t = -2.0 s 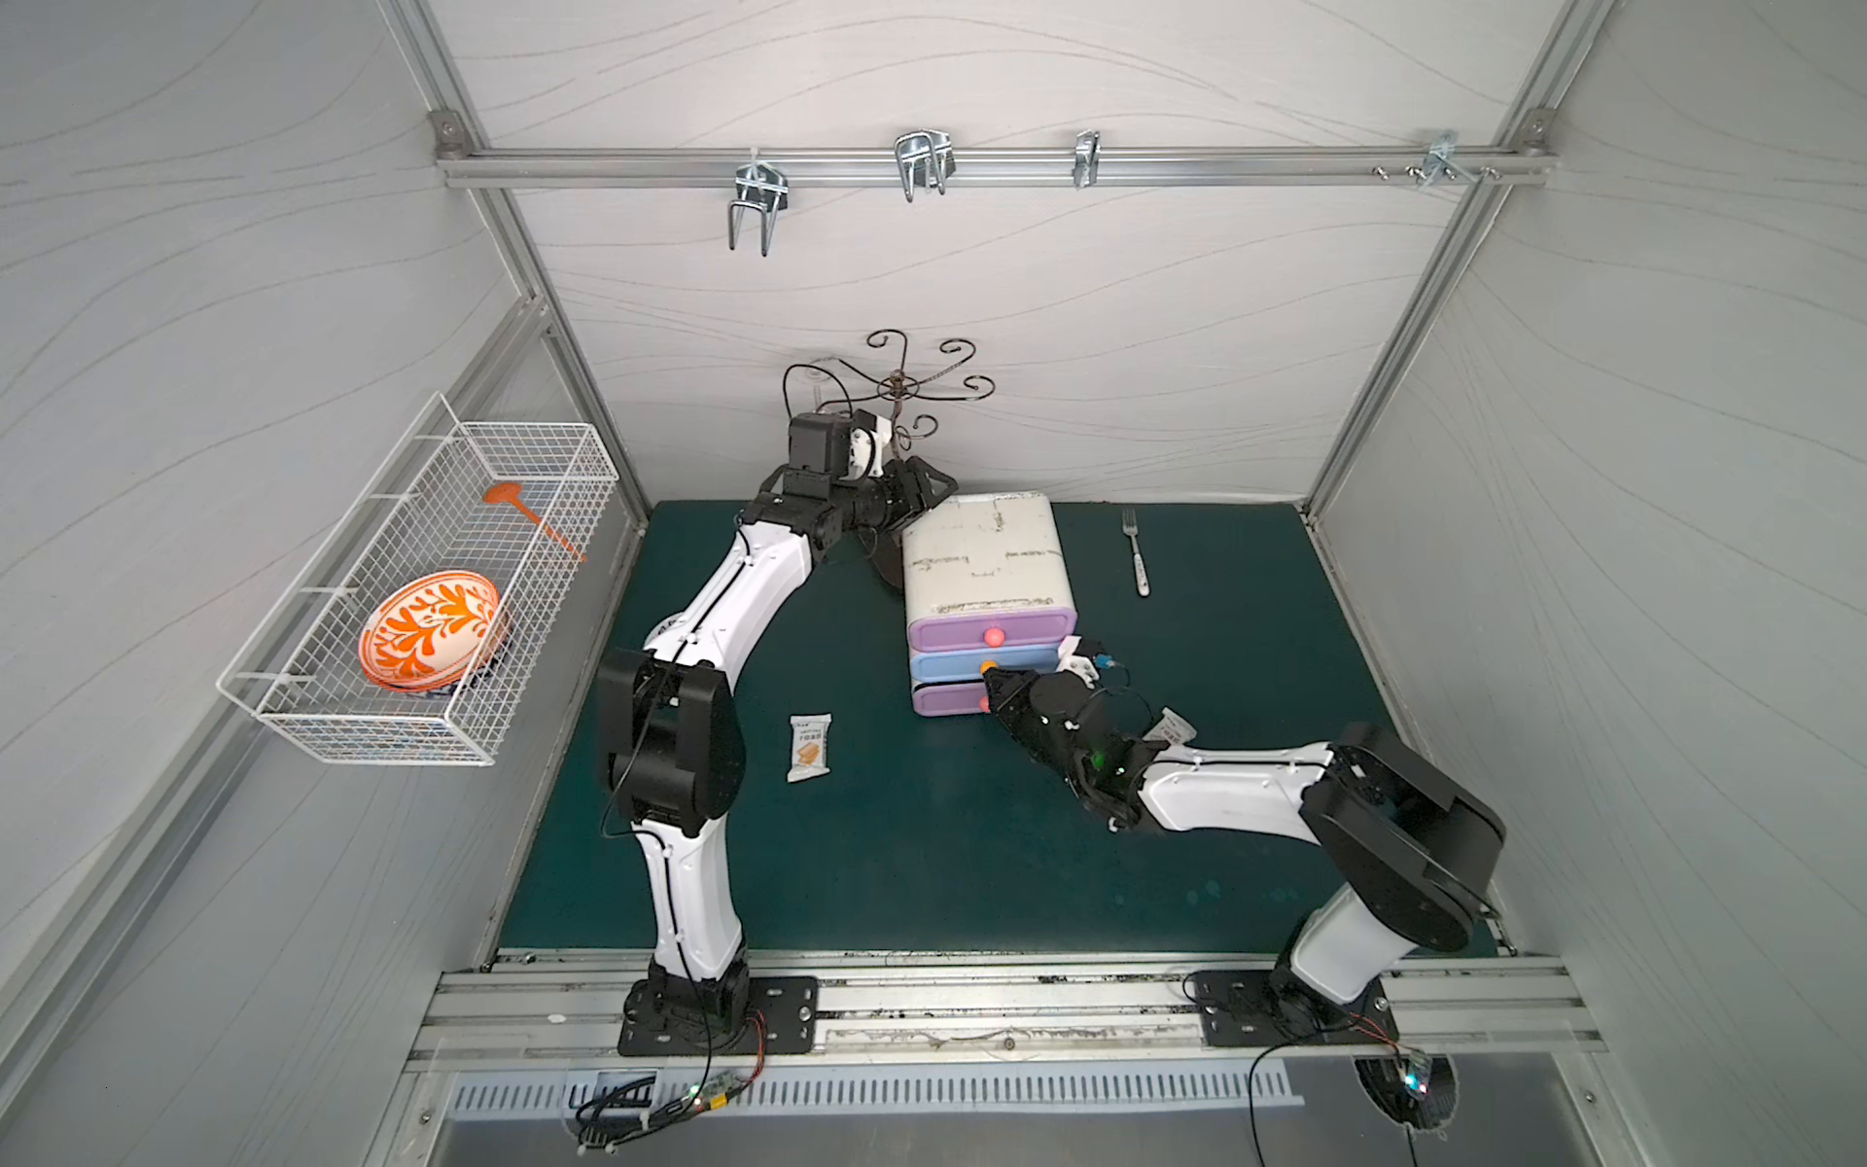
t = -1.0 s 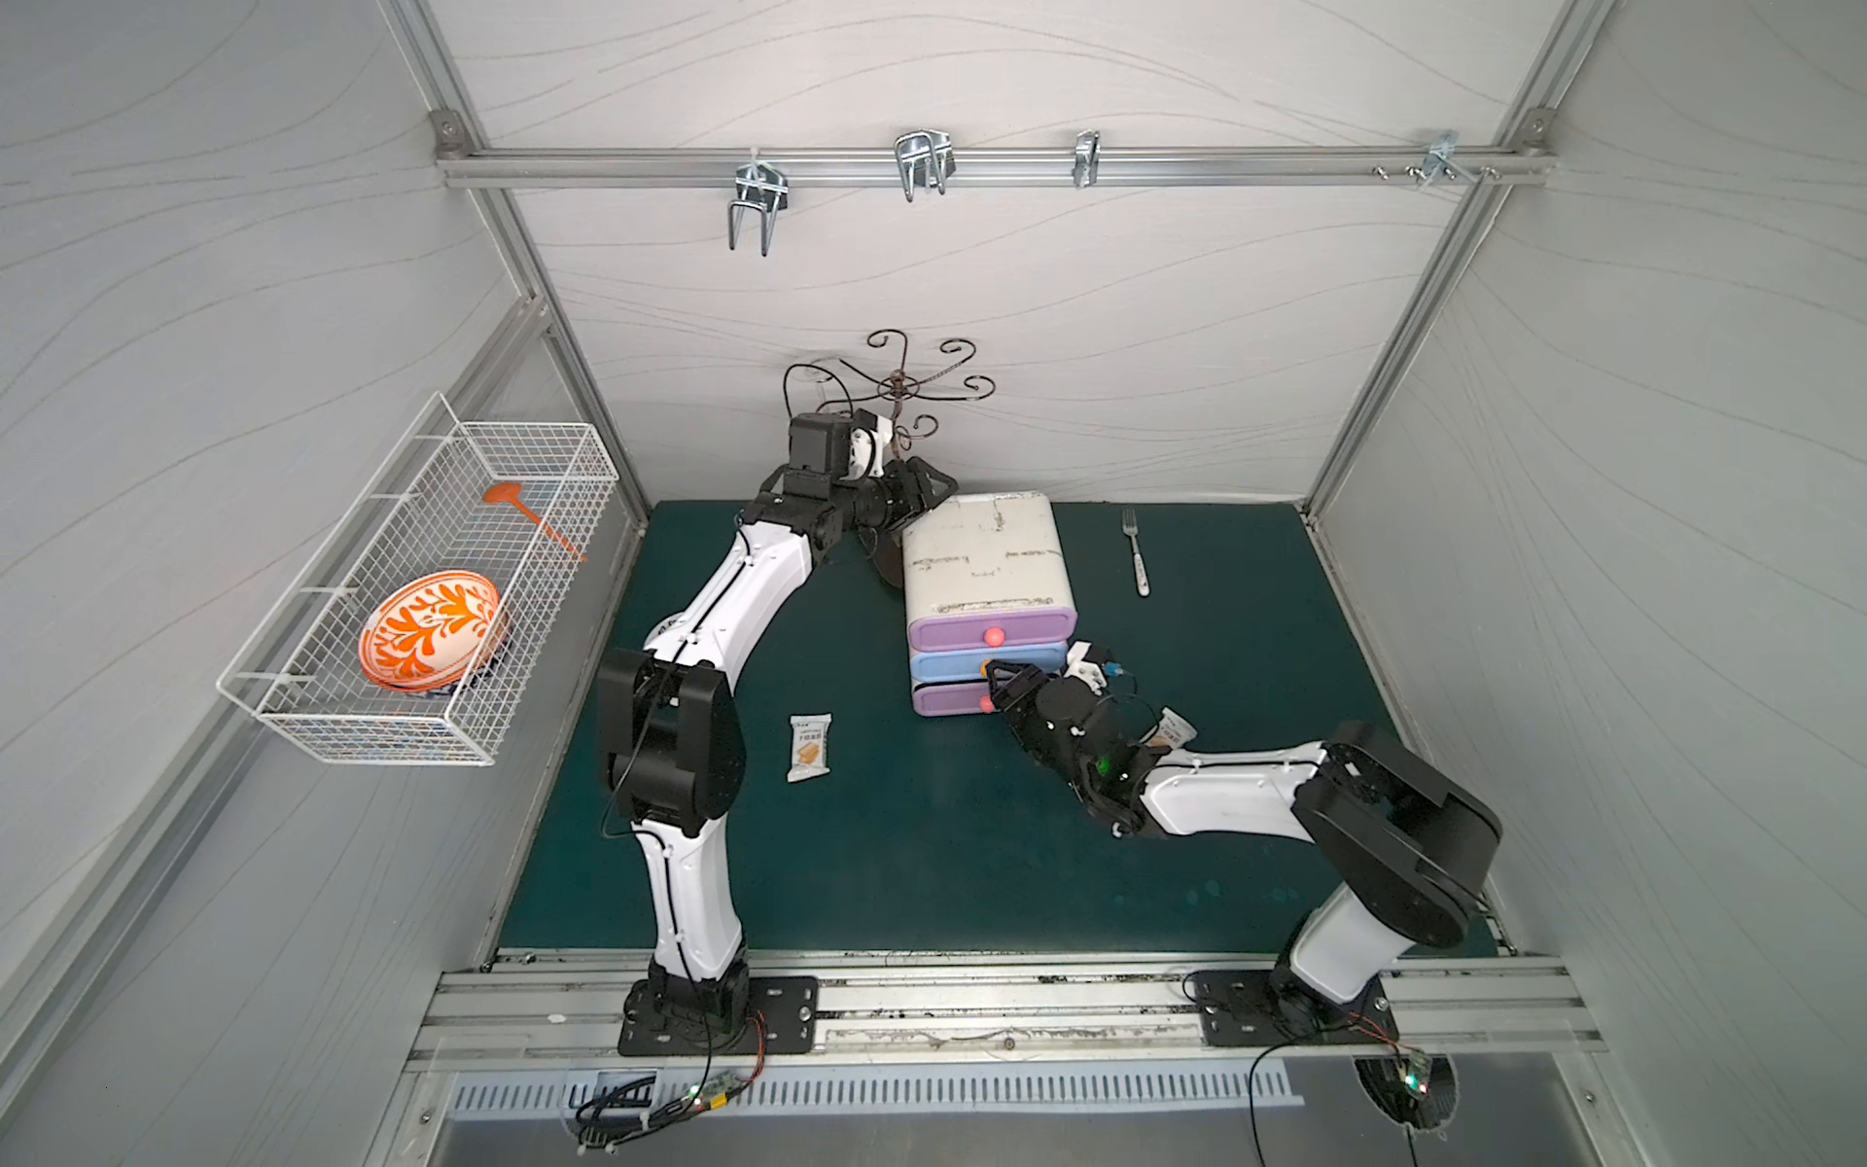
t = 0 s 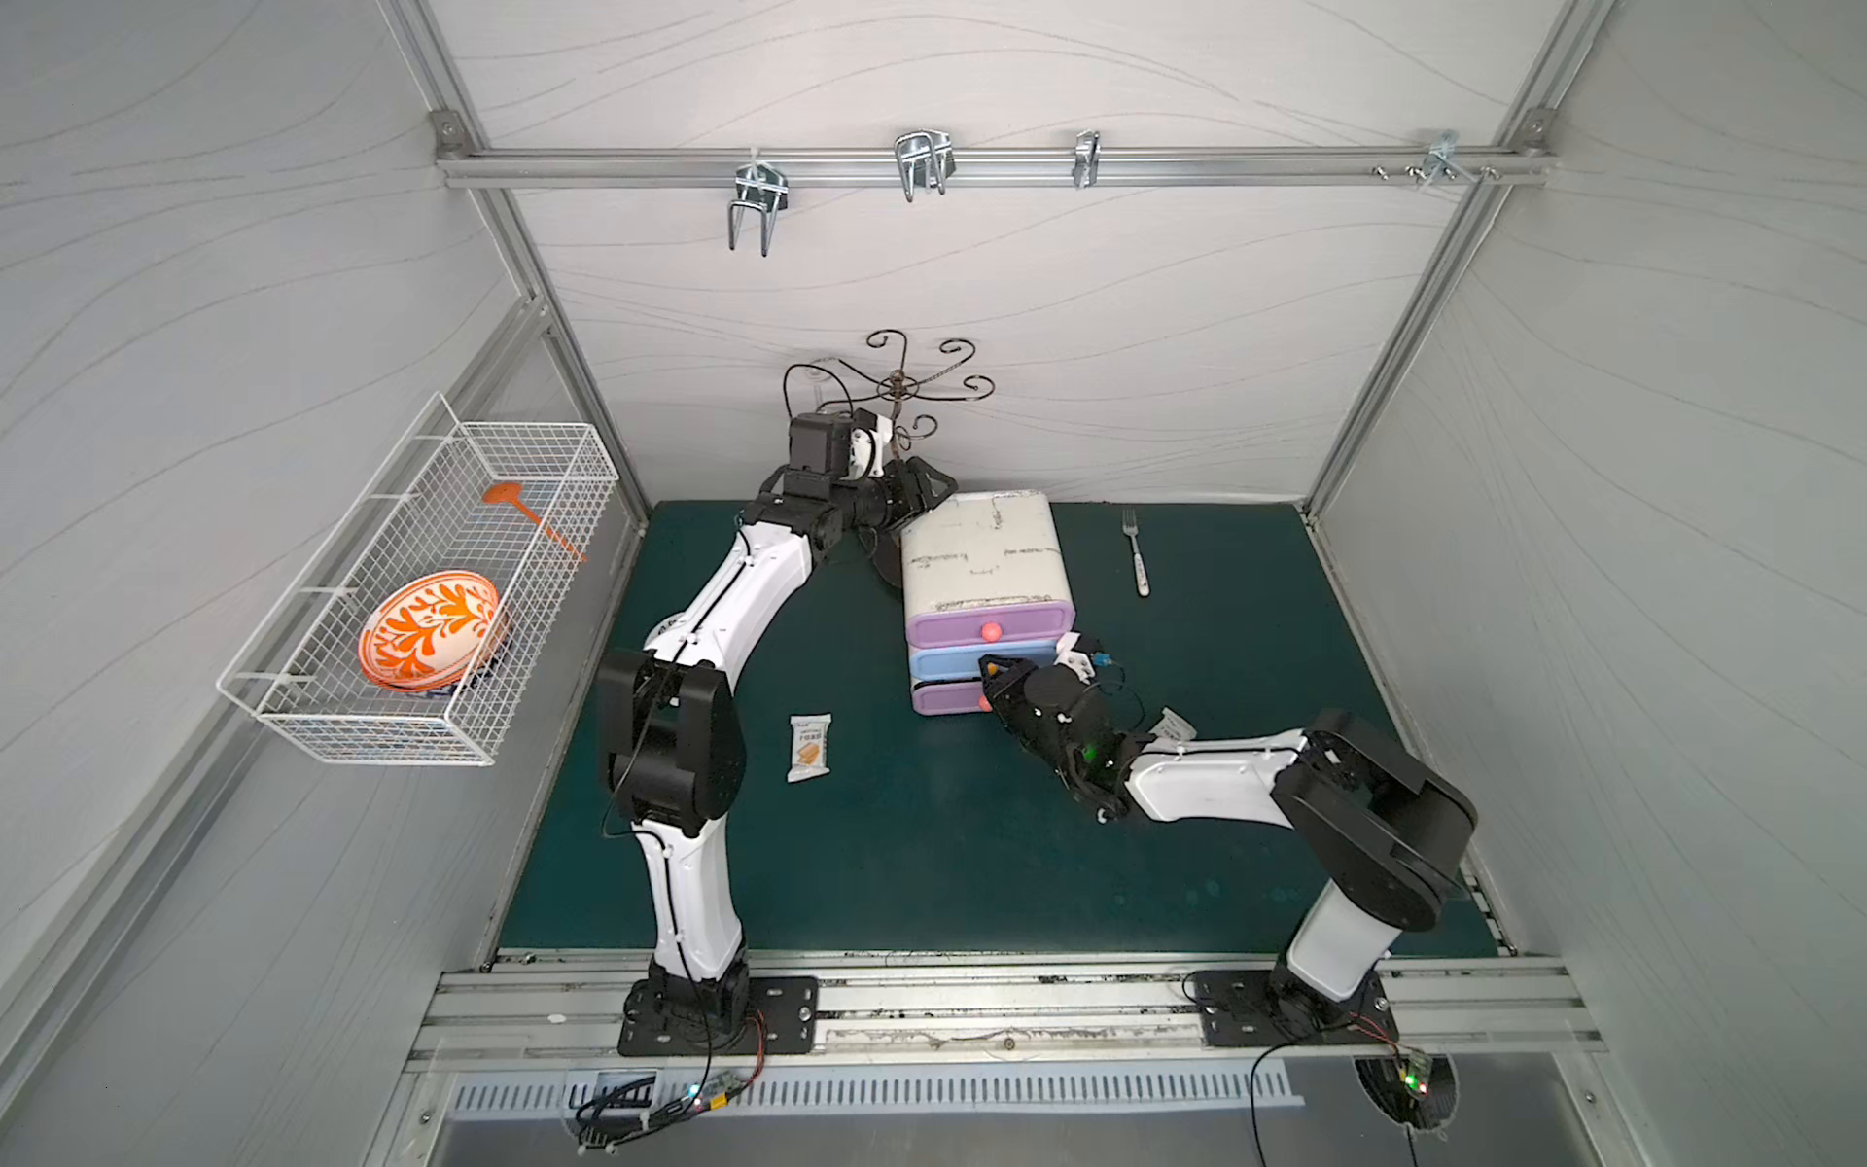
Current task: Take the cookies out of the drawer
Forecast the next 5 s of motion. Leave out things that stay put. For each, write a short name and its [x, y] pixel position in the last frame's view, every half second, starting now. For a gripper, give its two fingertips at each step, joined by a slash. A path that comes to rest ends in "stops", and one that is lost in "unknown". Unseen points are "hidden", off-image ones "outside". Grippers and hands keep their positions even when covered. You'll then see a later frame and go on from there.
blue drawer with orange knob: [983, 656] [980, 663] [978, 672] [979, 680] [976, 691] [971, 706] stops
black cookie packet: hidden hidden [1005, 657] [1005, 667] [1003, 687] [1001, 721] [1001, 732] stops
black cookie packet: hidden hidden [939, 660] [941, 670] [938, 689] [936, 721] stops
robot's left gripper: [931, 504]/[958, 488] [930, 505]/[958, 489] [930, 504]/[958, 489] [930, 504]/[958, 489] [930, 505]/[958, 490] [931, 505]/[960, 491] [931, 508]/[962, 493] [932, 512]/[963, 497] [930, 522]/[965, 504] [902, 560]/[942, 538] [871, 608]/[915, 588]
robot's right gripper: [984, 659]/[992, 671] [982, 663]/[989, 674] [981, 689]/[988, 699] [983, 693]/[990, 703] [968, 728]/[976, 737] [970, 763]/[978, 772] [972, 773]/[981, 783] [969, 767]/[979, 778] [968, 753]/[994, 781] [1001, 752]/[1033, 785] [1046, 745]/[1080, 780]

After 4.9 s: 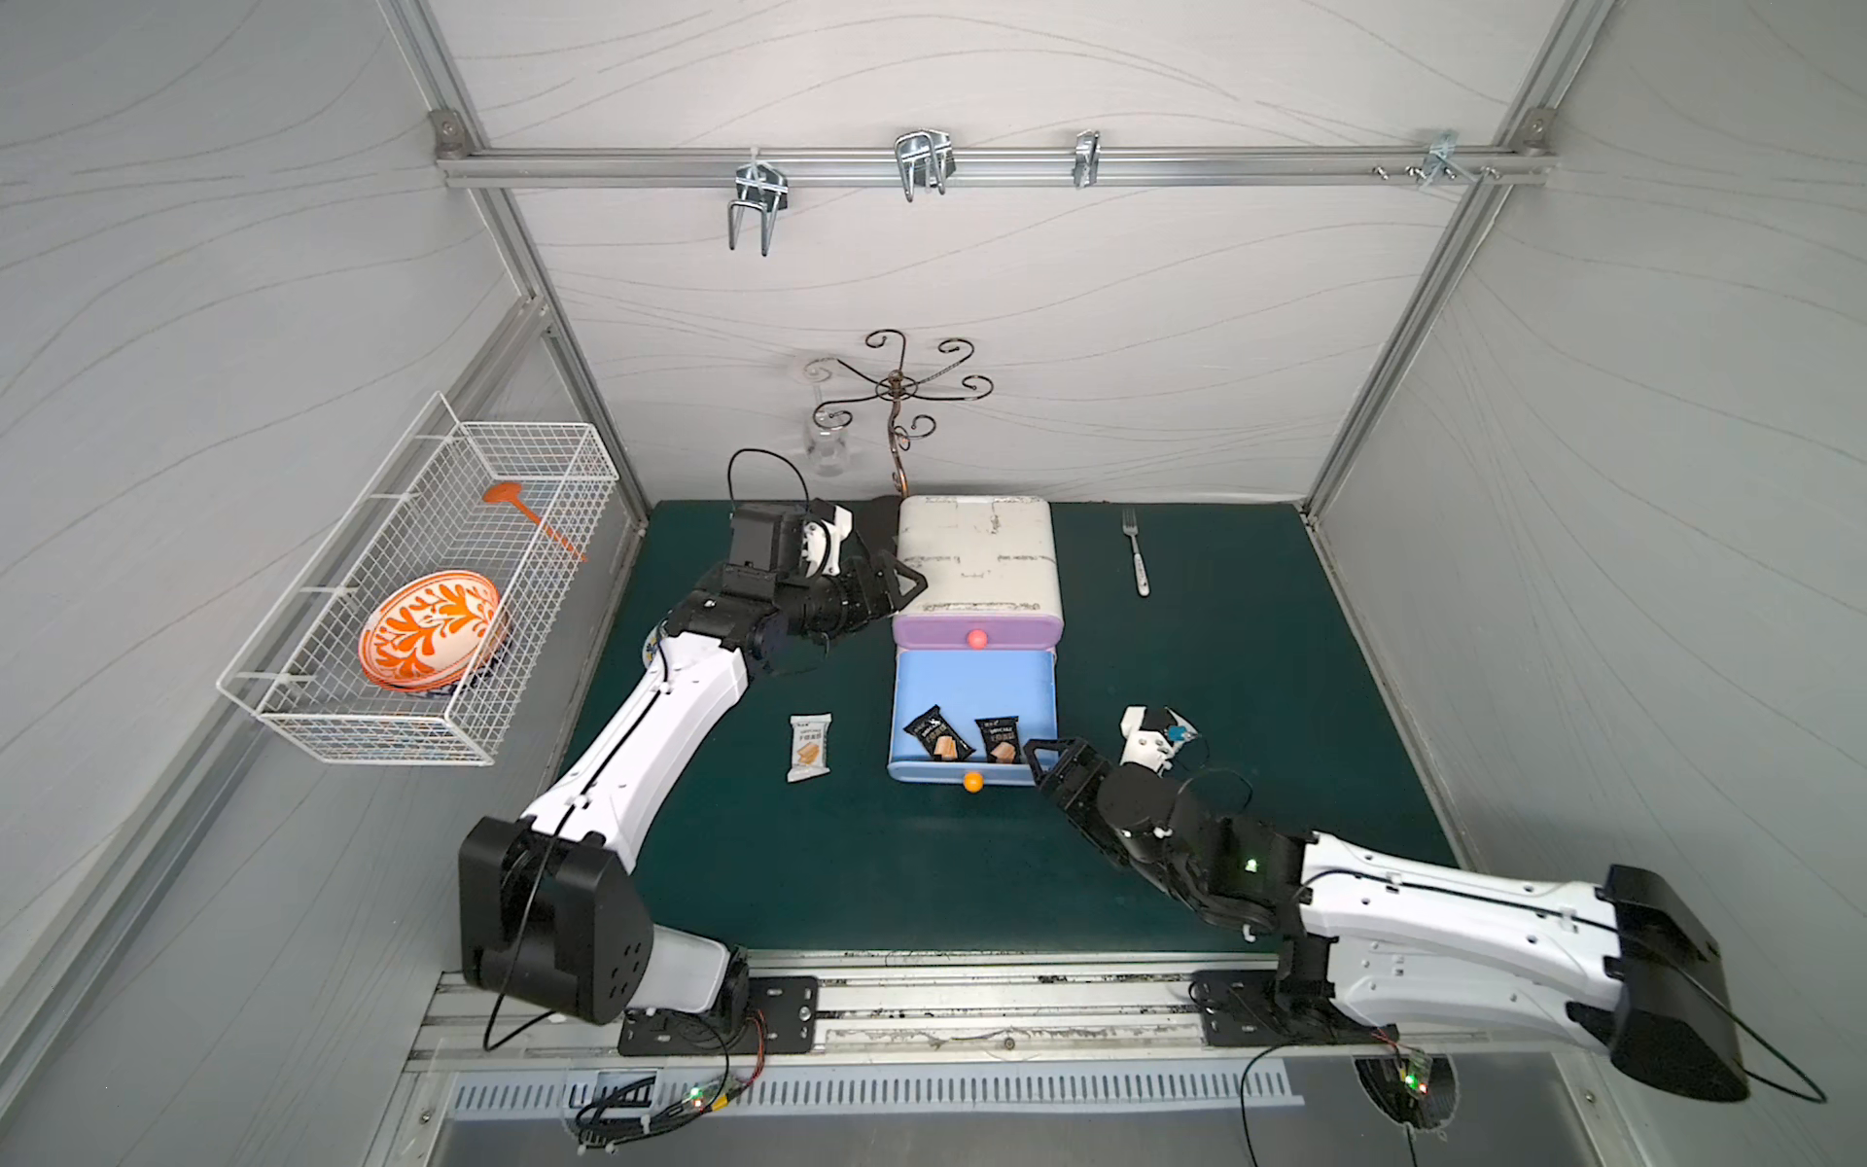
robot's left gripper: [880, 604]/[923, 583] [858, 690]/[905, 675] [851, 755]/[900, 736] [865, 737]/[906, 713] [882, 743]/[914, 715] [895, 728]/[919, 701] [900, 720]/[919, 699] [901, 718]/[917, 701] [895, 740]/[920, 715] [898, 736]/[917, 712] [904, 726]/[916, 710]
robot's right gripper: [1031, 745]/[1065, 780] [1067, 678]/[1113, 713] [996, 711]/[1051, 724] [985, 699]/[1039, 709] [984, 698]/[1037, 709] [979, 711]/[1029, 721] [967, 727]/[1020, 732] stops

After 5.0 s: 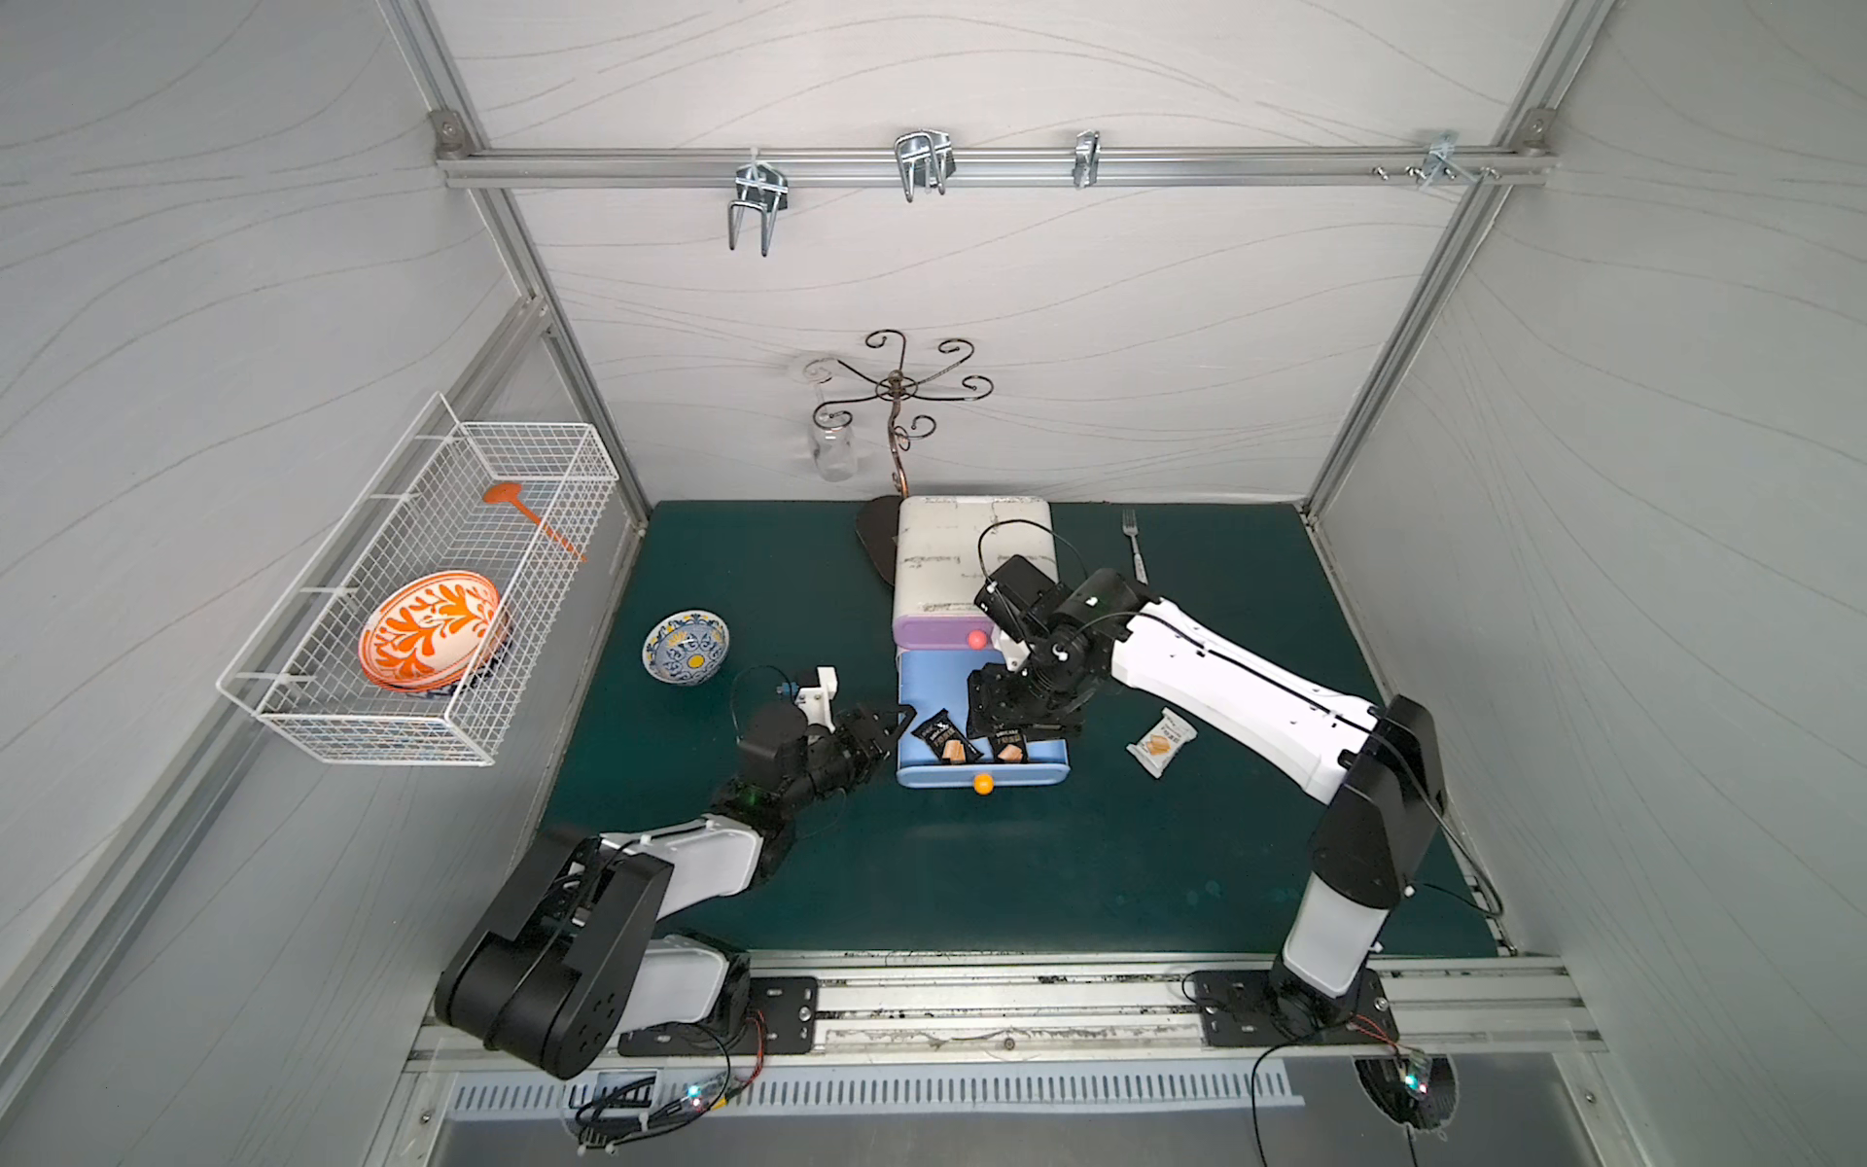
black cookie packet: [1006, 741] [1012, 735] [1015, 732] [1015, 732] [1015, 732] [1015, 735] [1024, 725] [1071, 691] [1123, 706] stops
robot's left gripper: [904, 725]/[916, 710] [906, 720]/[916, 709] [906, 719]/[916, 708] [906, 716]/[916, 705] [902, 712]/[912, 701] [901, 711]/[911, 700] [900, 711]/[910, 699] [899, 706]/[909, 695] [899, 705]/[909, 694] [900, 691]/[909, 679] [900, 686]/[909, 674]
robot's right gripper: [965, 734]/[1019, 735] [968, 735]/[1023, 736] [975, 730]/[1032, 726] [988, 728]/[1040, 720] [993, 736]/[1034, 731] [1003, 731]/[1024, 729] [1003, 711]/[1024, 709] [1064, 670]/[1085, 672] [1110, 669]/[1155, 675] [1071, 656]/[1112, 685] [1031, 691]/[1060, 716]

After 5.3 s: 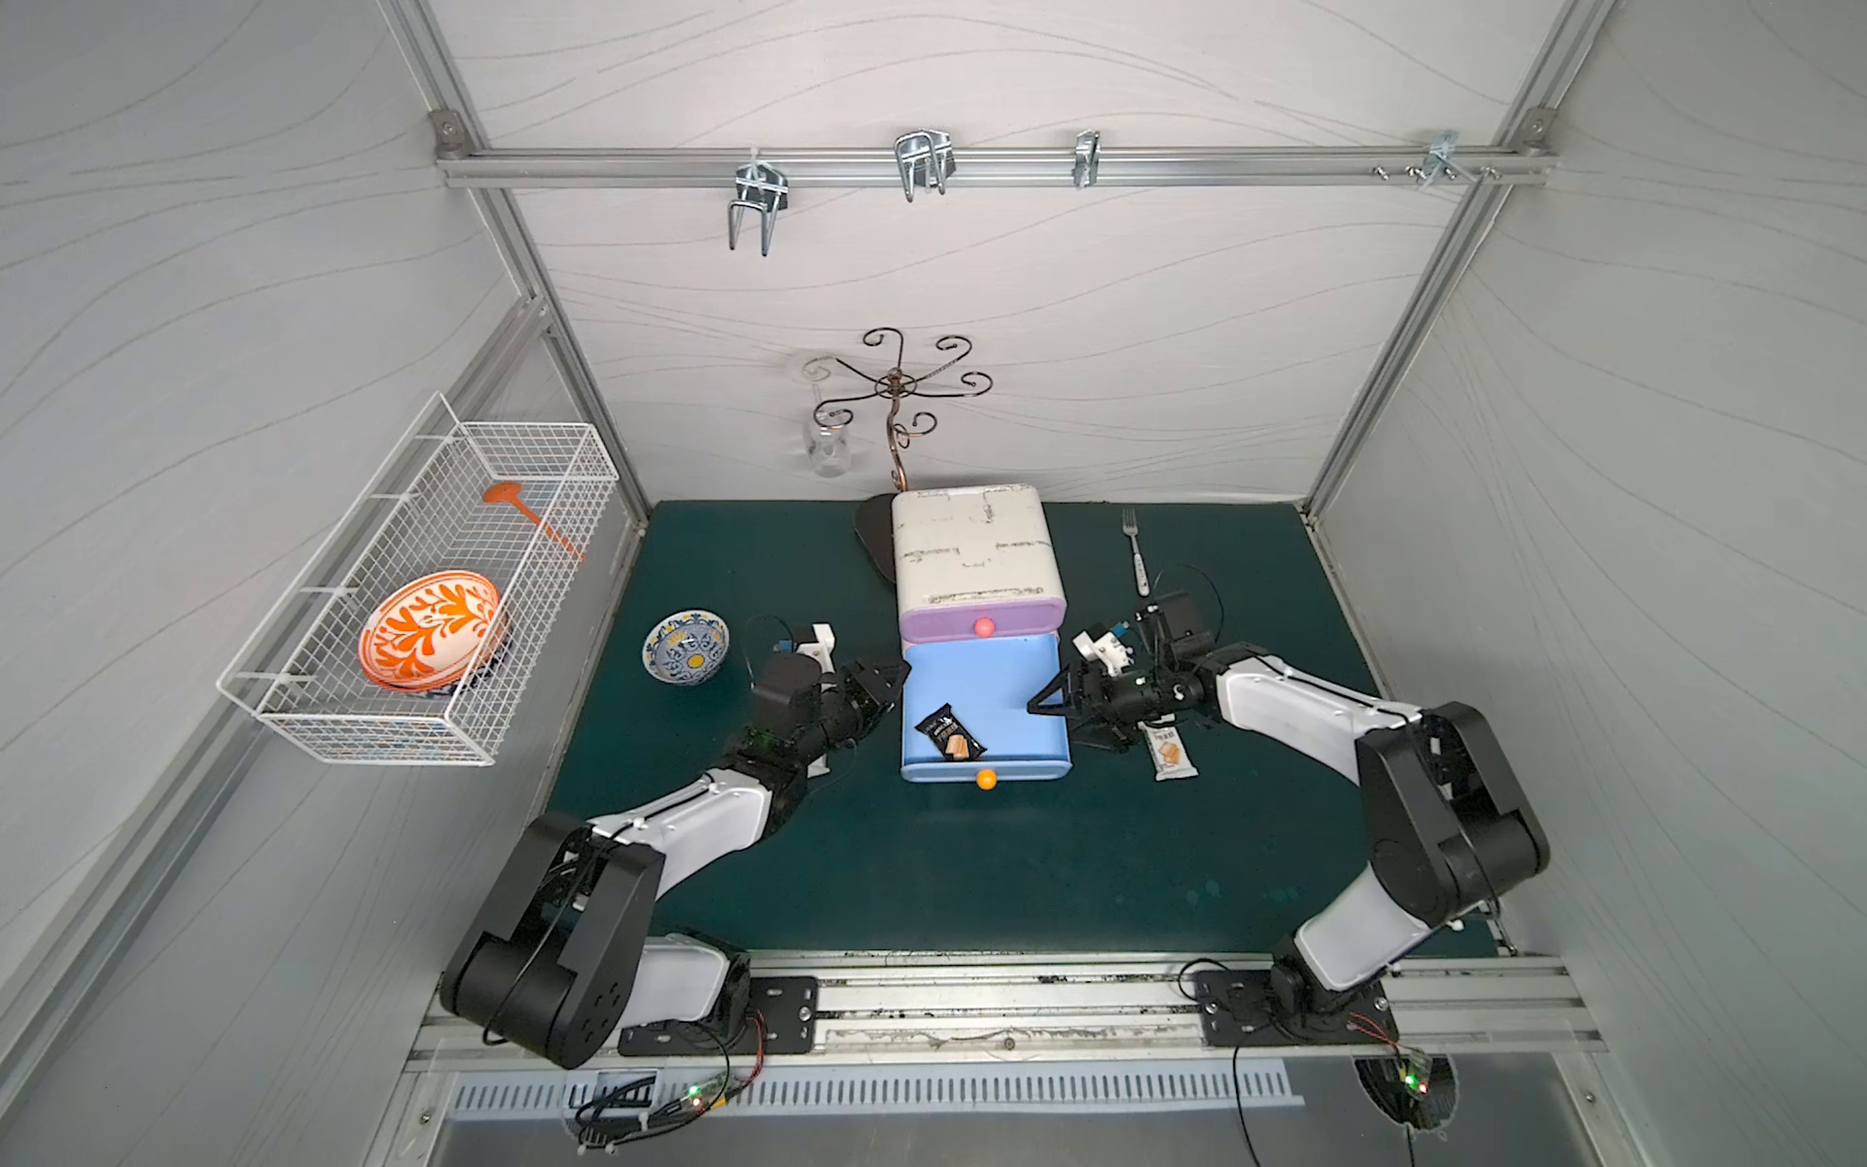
robot's left gripper: [901, 676]/[911, 665] [901, 672]/[911, 661] [901, 664]/[912, 652] [920, 654]/[946, 638] [936, 691]/[973, 680] [938, 691]/[987, 687] [937, 696]/[992, 692] [935, 702]/[991, 696] [930, 710]/[987, 702] [927, 731]/[978, 724] [931, 739]/[983, 732]
robot's right gripper: [1031, 708]/[1058, 732] [1037, 707]/[1048, 719] [1040, 693]/[1050, 704] stops

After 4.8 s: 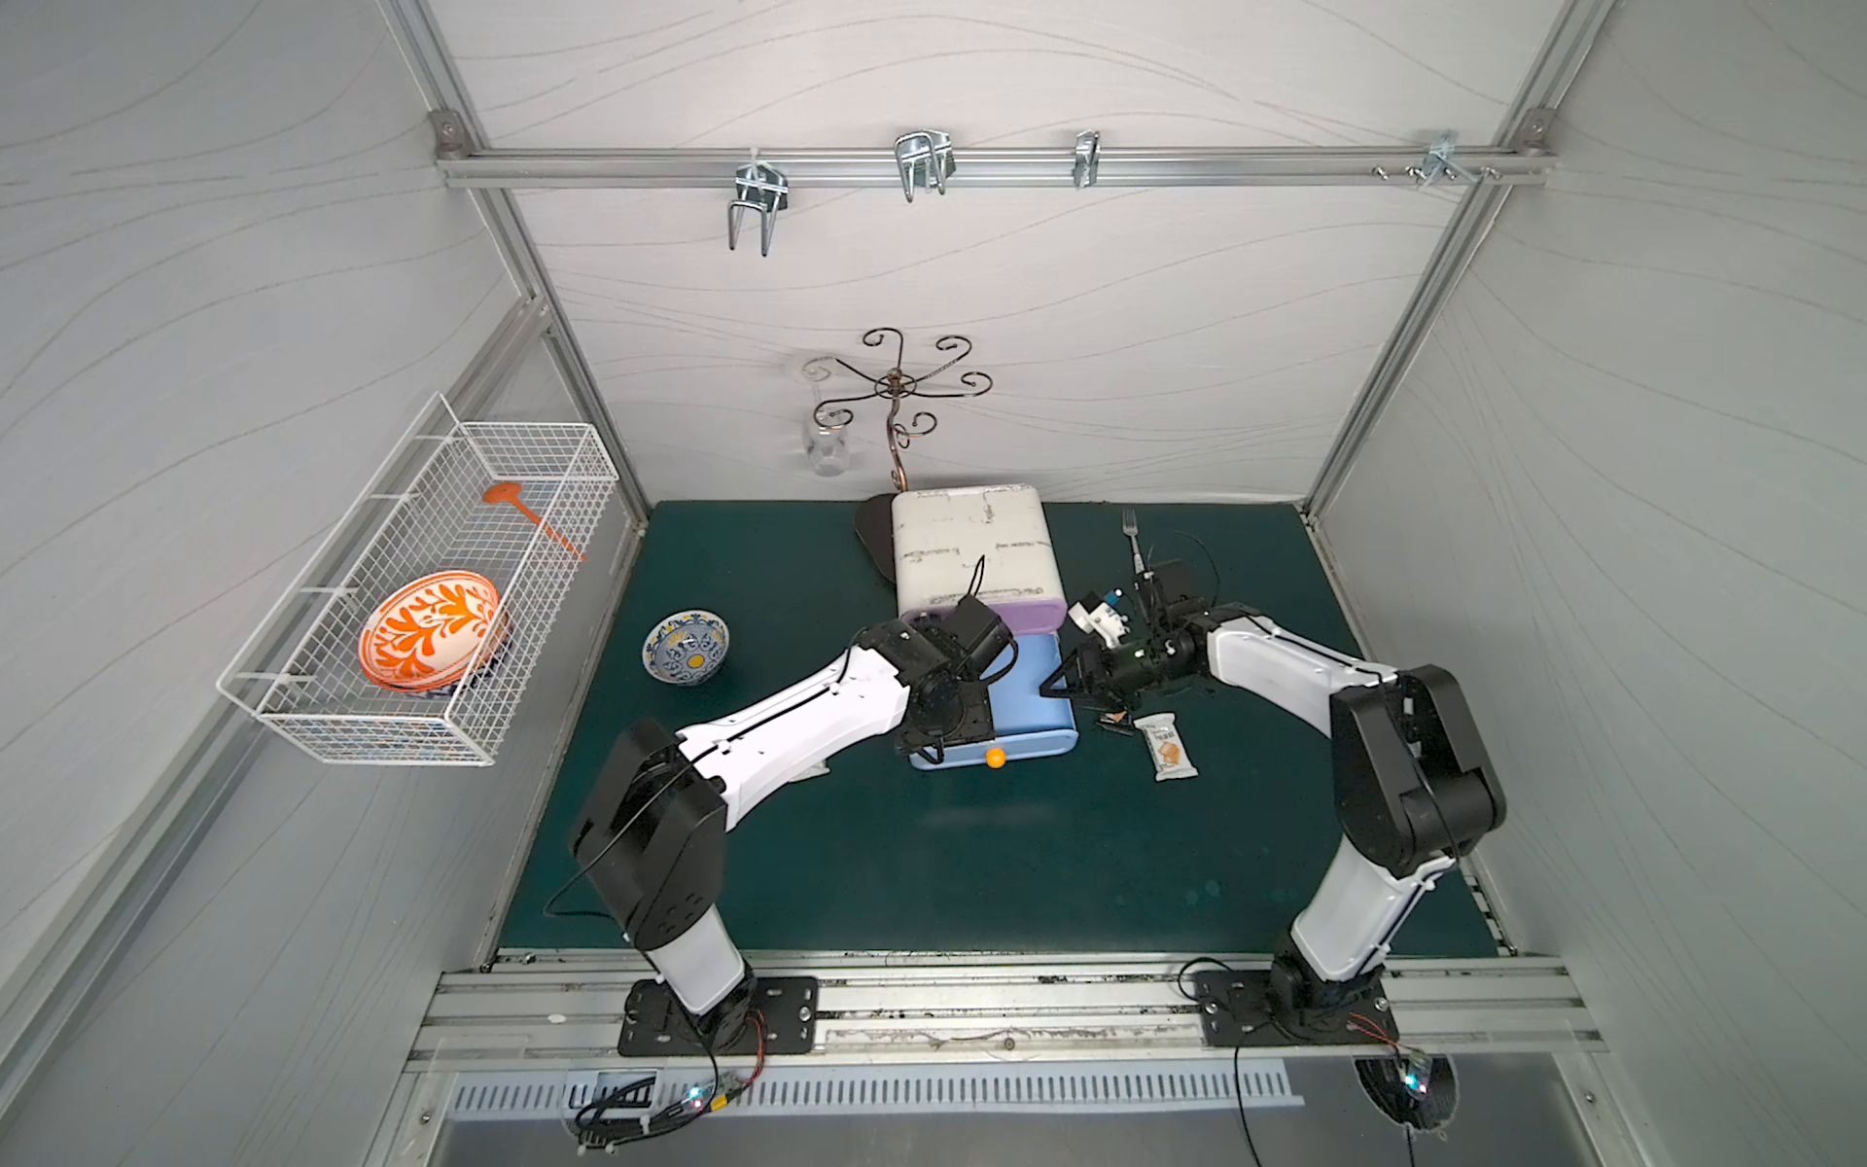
black cookie packet: hidden hidden hidden hidden [965, 724] [963, 724] hidden hidden hidden hidden [846, 764]
robot's left gripper: [929, 735]/[980, 729] [936, 740]/[988, 734] [953, 738]/[987, 734] [956, 735]/[982, 733] [961, 699]/[988, 698] [947, 715]/[996, 709] [938, 736]/[991, 727] [947, 740]/[984, 734] [952, 731]/[980, 728] [946, 672]/[976, 668] [841, 704]/[875, 695]

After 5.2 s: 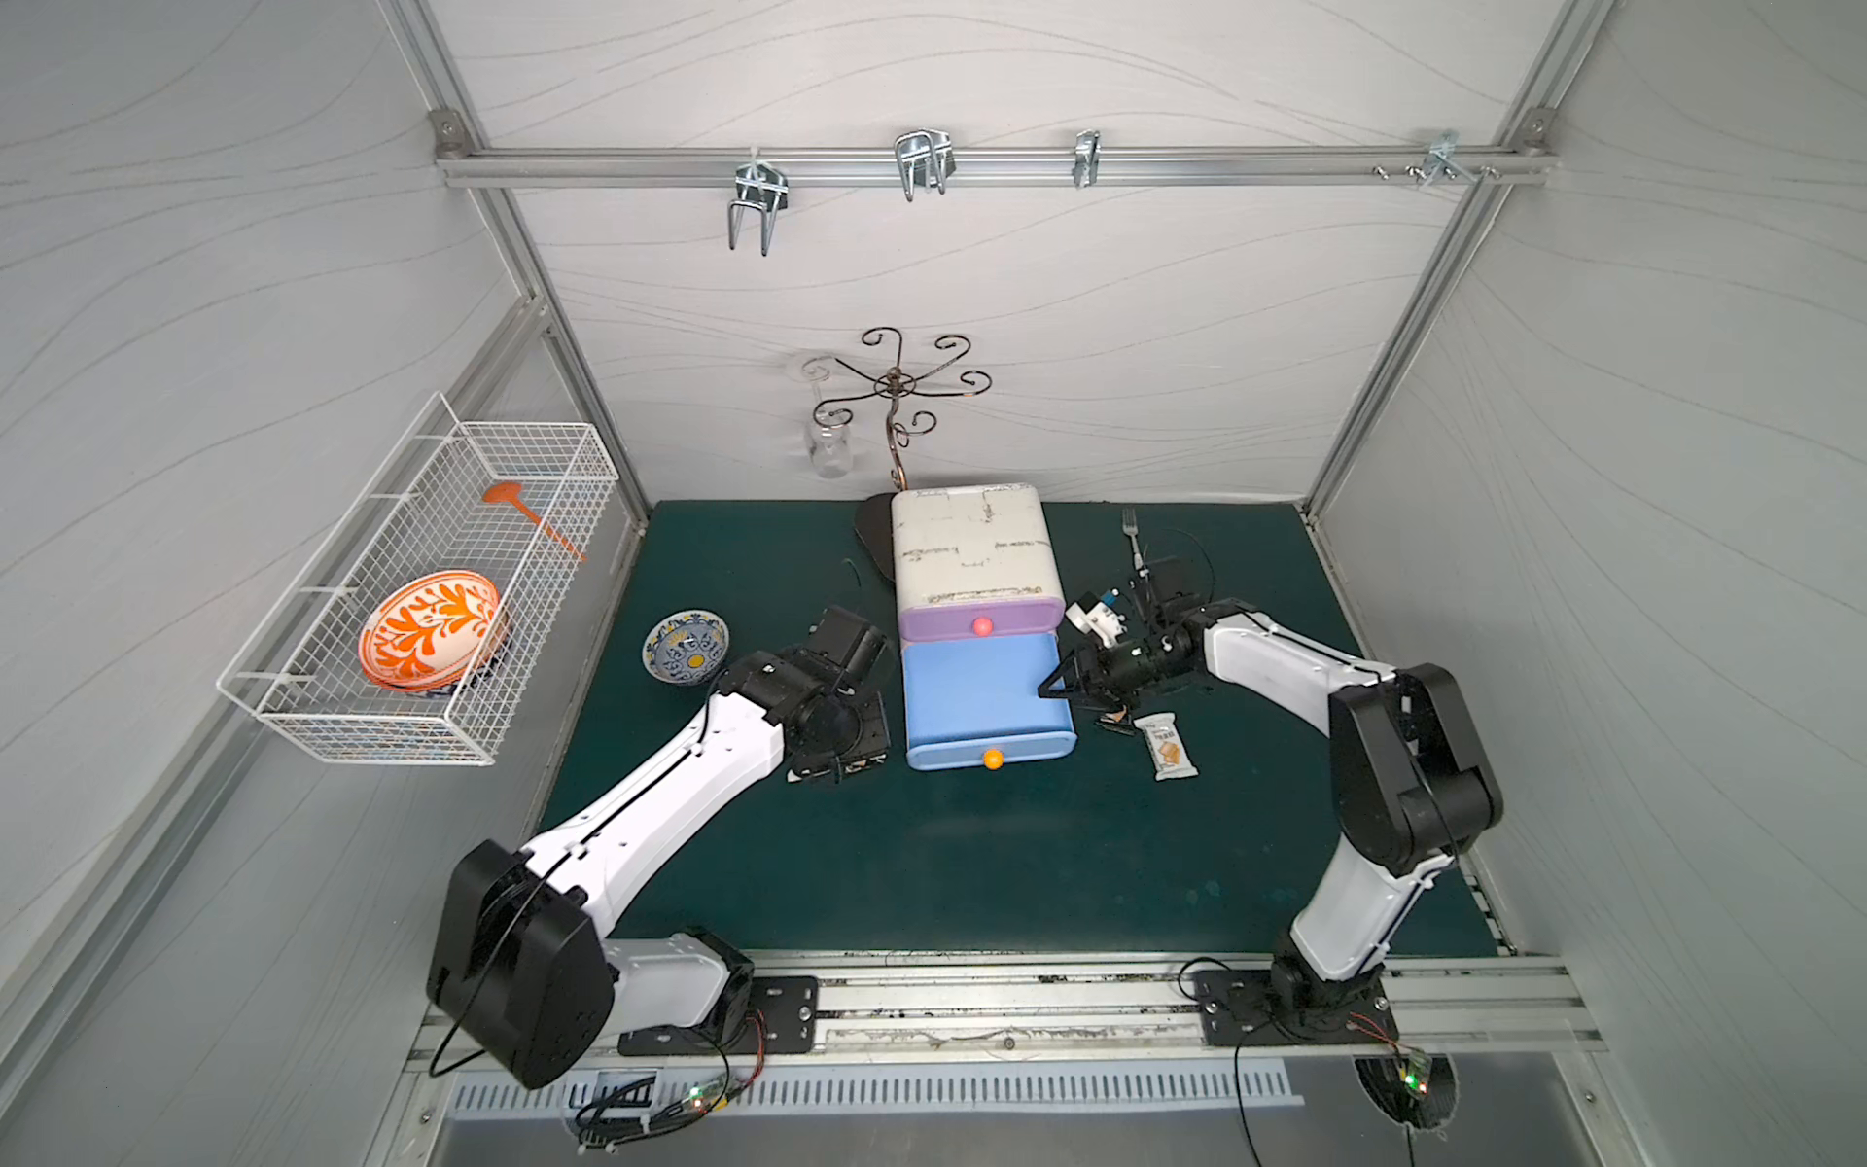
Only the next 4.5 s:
blue drawer with orange knob: [986, 700] [985, 698] [983, 695] [981, 694] [980, 687] [980, 675] [985, 662] stops
robot's left gripper: [847, 746]/[879, 738] [839, 767]/[889, 754] [853, 775]/[904, 757] [926, 802]/[965, 783] [929, 766]/[967, 743] [932, 736]/[969, 714] [925, 703]/[964, 676] [932, 698]/[973, 670] [923, 685]/[969, 662] [951, 599]/[997, 585]
robot's right gripper: [1039, 691]/[1052, 698] [1036, 689]/[1049, 696] [1035, 685]/[1048, 692] [1035, 682]/[1047, 689] [1032, 679]/[1049, 688] [1058, 683]/[1084, 700] [1083, 725]/[1106, 750] [1048, 739]/[1071, 765] [1012, 738]/[1037, 764] [992, 707]/[1015, 734]

